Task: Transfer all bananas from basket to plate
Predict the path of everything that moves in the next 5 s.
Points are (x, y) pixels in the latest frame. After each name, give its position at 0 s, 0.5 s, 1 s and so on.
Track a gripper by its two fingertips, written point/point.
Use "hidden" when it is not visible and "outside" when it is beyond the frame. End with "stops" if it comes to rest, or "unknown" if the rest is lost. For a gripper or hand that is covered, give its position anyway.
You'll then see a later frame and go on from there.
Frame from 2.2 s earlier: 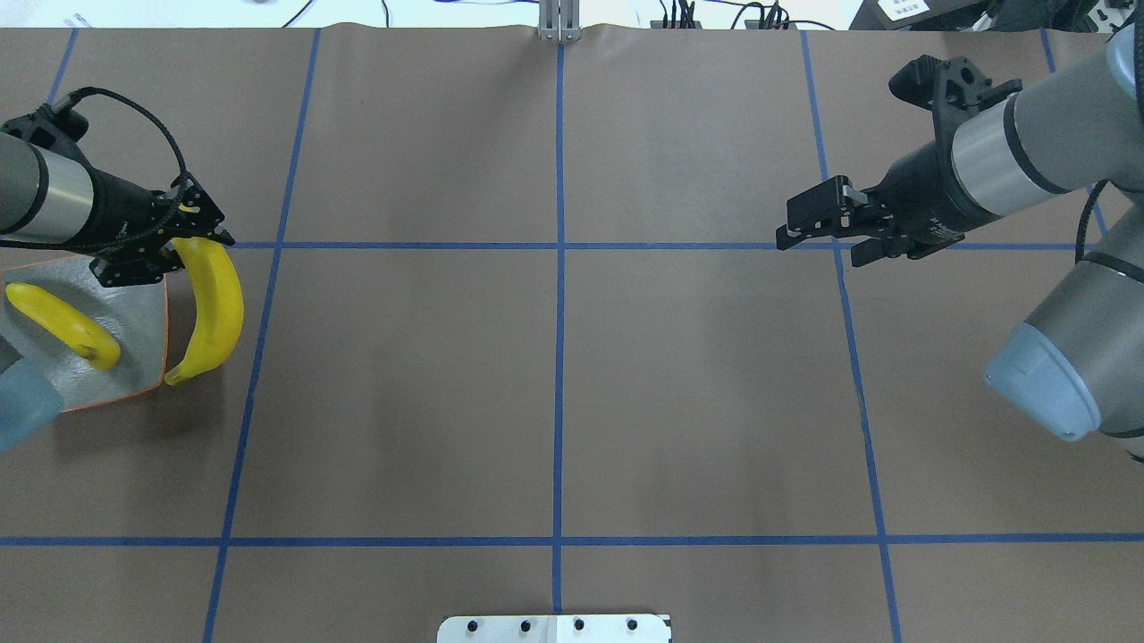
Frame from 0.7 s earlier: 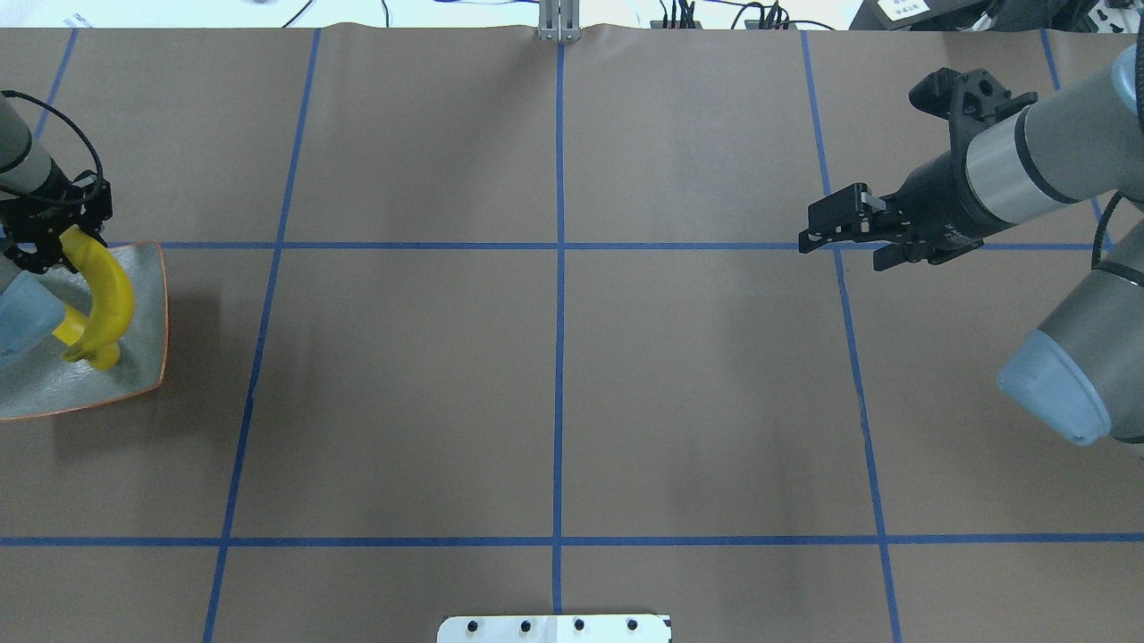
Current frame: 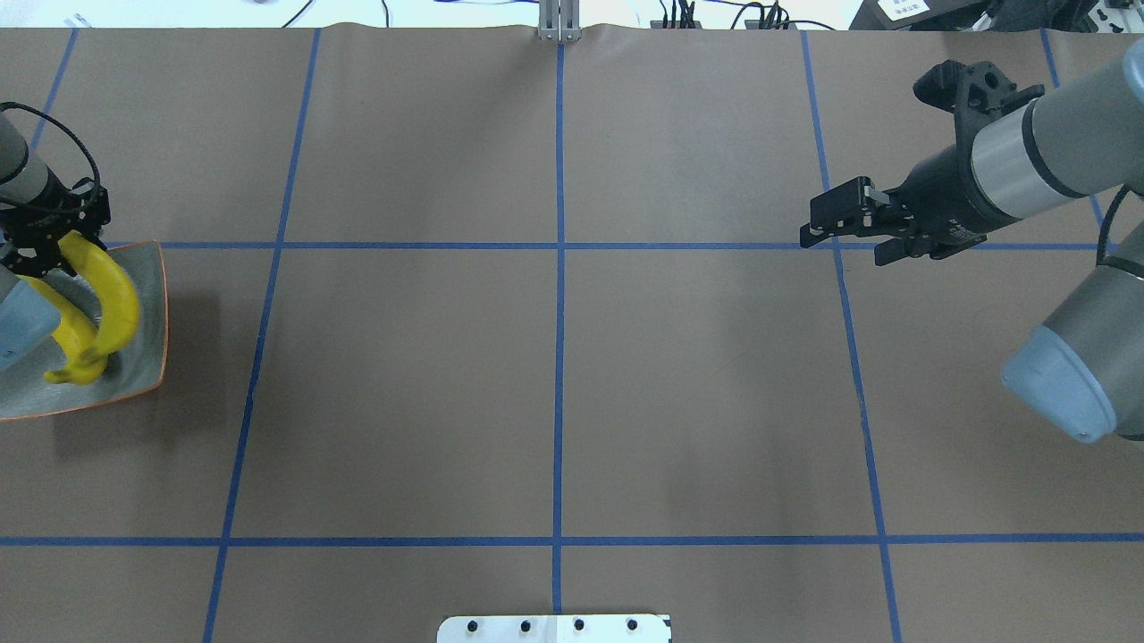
robot's left gripper: (71, 270)/(96, 249) (58, 272)/(108, 232) (71, 237)/(129, 185) (105, 194)/(167, 136) (109, 187)/(180, 139) (96, 210)/(174, 177) (50, 231)/(131, 222) outside/(74, 259) outside/(65, 259) stops
robot's right gripper: (803, 241)/(871, 258) (805, 238)/(873, 255) (827, 232)/(895, 251) (908, 208)/(977, 230) (1048, 217)/(1121, 226) outside outside outside outside outside outside

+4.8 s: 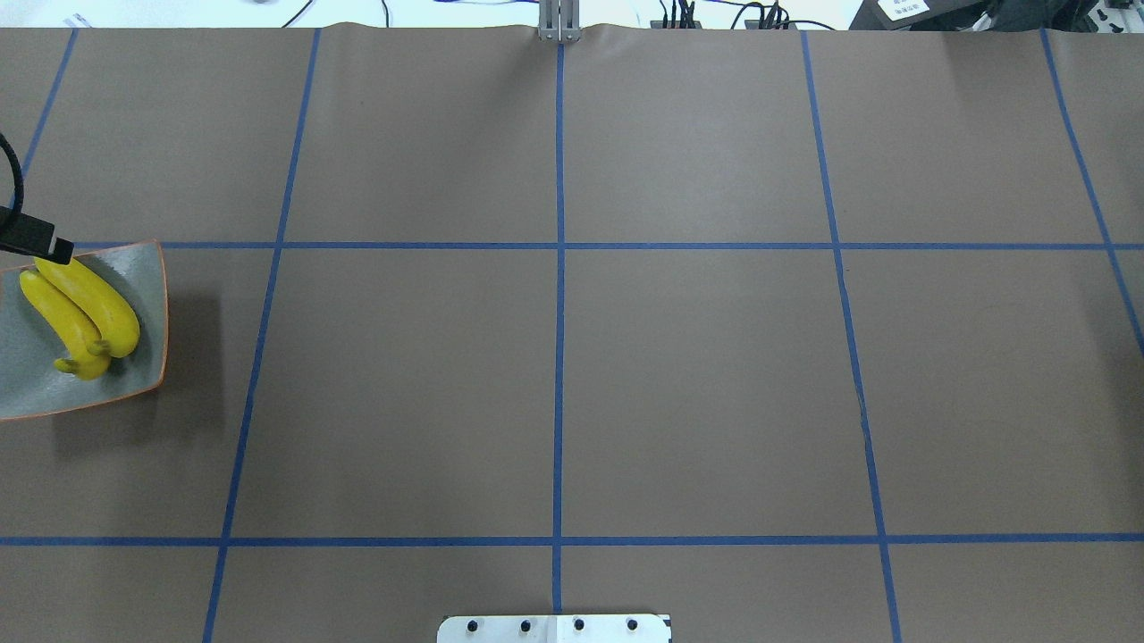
robot's left gripper: outside/(67, 253) outside/(69, 250) outside/(71, 249) outside/(72, 249) outside/(76, 244) outside/(77, 242) outside/(80, 245) (4, 248)/(85, 242) (7, 248)/(88, 241) (21, 239)/(101, 232) (47, 221)/(127, 205)
robot's right gripper: outside outside outside outside outside outside outside outside outside outside (1083, 162)/(1119, 167)

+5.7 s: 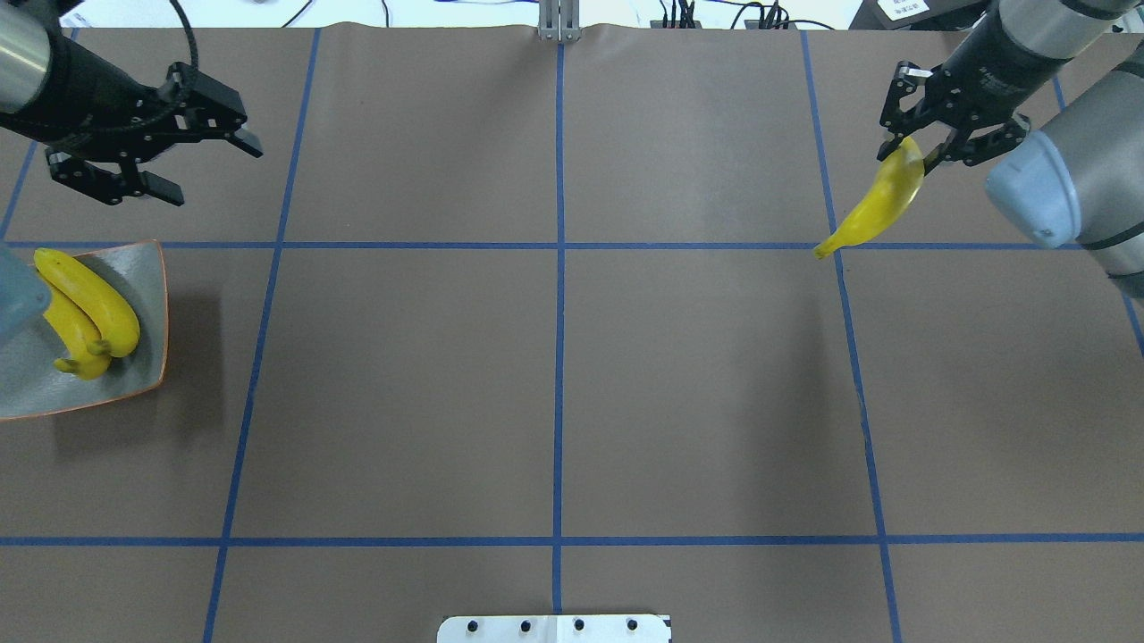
yellow banana: (880, 200) (785, 224) (703, 255) (661, 268) (618, 270) (608, 274) (601, 279) (594, 280) (590, 280) stops
robot's left gripper: (186, 195)/(258, 152) (315, 217)/(386, 170) (409, 236)/(476, 197) (462, 258)/(526, 229) (503, 296)/(570, 281) (543, 304)/(612, 293) (549, 298)/(618, 290) (560, 294)/(630, 286) (566, 292)/(635, 284) (573, 293)/(633, 286) (590, 294)/(624, 290)
robot's right gripper: (879, 160)/(912, 176) (786, 181)/(818, 196) (698, 206)/(729, 217) (629, 221)/(661, 228) (595, 217)/(628, 221) (583, 215)/(617, 218) (576, 226)/(610, 228) (568, 227)/(602, 229) stops

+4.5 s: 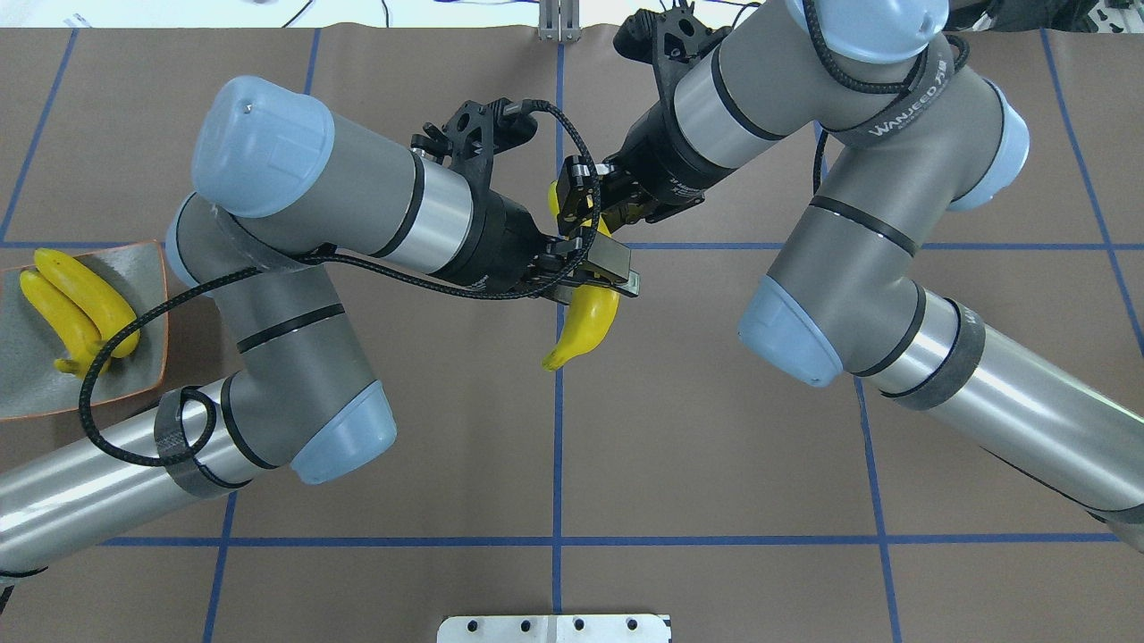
yellow banana: (590, 280) (581, 280) (573, 279) (531, 281) (413, 288) (327, 291) (242, 294) (169, 297) (145, 299) (126, 300) (118, 300)
robot's left gripper: (573, 293)/(633, 286) (589, 294)/(624, 290) (591, 294)/(622, 291) (554, 300)/(584, 297) (422, 298)/(451, 288) (296, 268)/(326, 254) (210, 272)/(244, 258) (167, 290)/(202, 279) (130, 285)/(167, 277) (118, 293)/(155, 286) (111, 296)/(147, 290)
robot's right gripper: (563, 227)/(597, 230) (562, 228)/(597, 230) (553, 225)/(614, 229) (595, 228)/(667, 234) (654, 241)/(723, 248) (679, 244)/(746, 252) (693, 247)/(759, 255) stops

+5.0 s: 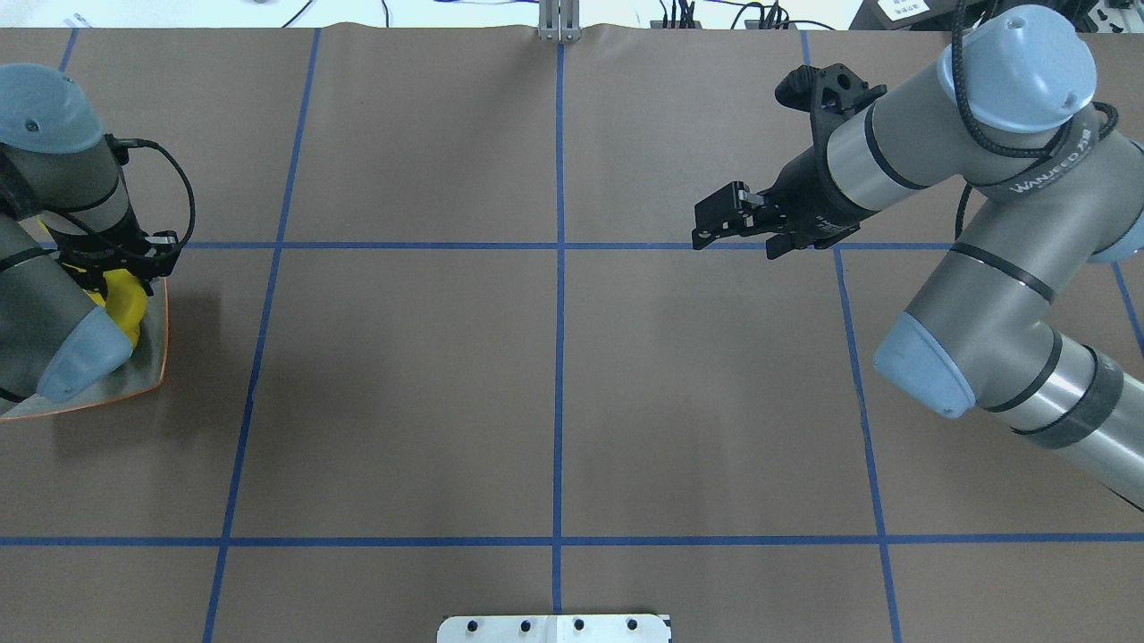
robot's left gripper: (110, 296)/(146, 290) (101, 295)/(137, 289) (87, 294)/(149, 285) (79, 276)/(160, 261) (103, 244)/(187, 227) (119, 237)/(204, 225) (116, 245)/(201, 239) (116, 248)/(201, 241) (120, 250)/(205, 243) stops
robot's right gripper: (697, 243)/(764, 252) (694, 244)/(762, 252) (693, 243)/(761, 252) (695, 244)/(763, 253) (764, 244)/(831, 255) (926, 225)/(995, 245) (1124, 260)/outside outside outside outside outside

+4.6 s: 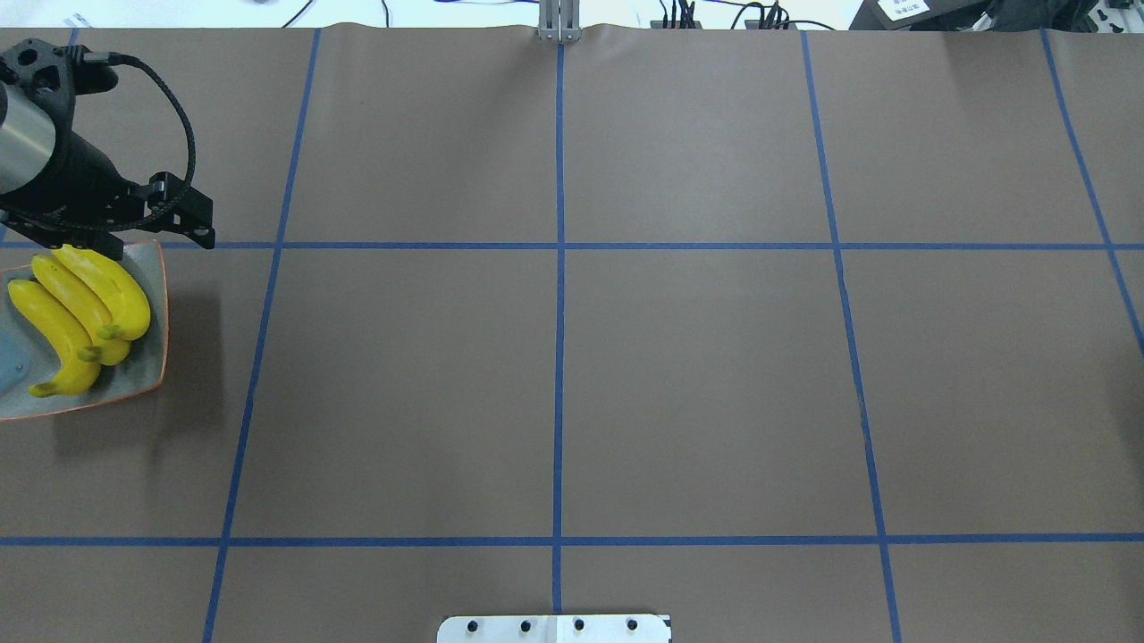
yellow banana: hidden hidden hidden hidden hidden hidden hidden hidden hidden (838, 185) (741, 225)
robot's left gripper: (125, 250)/(210, 241) (126, 250)/(211, 240) (127, 249)/(211, 240) (126, 248)/(211, 239) (126, 248)/(211, 238) (130, 247)/(214, 237) (149, 238)/(230, 226) (214, 222)/(293, 202) (305, 218)/(375, 187) (399, 213)/(468, 177) (489, 192)/(552, 143)
robot's right gripper: outside outside outside outside outside outside outside outside (1021, 187)/(1045, 190) (808, 210)/(834, 213) (704, 252)/(731, 256)

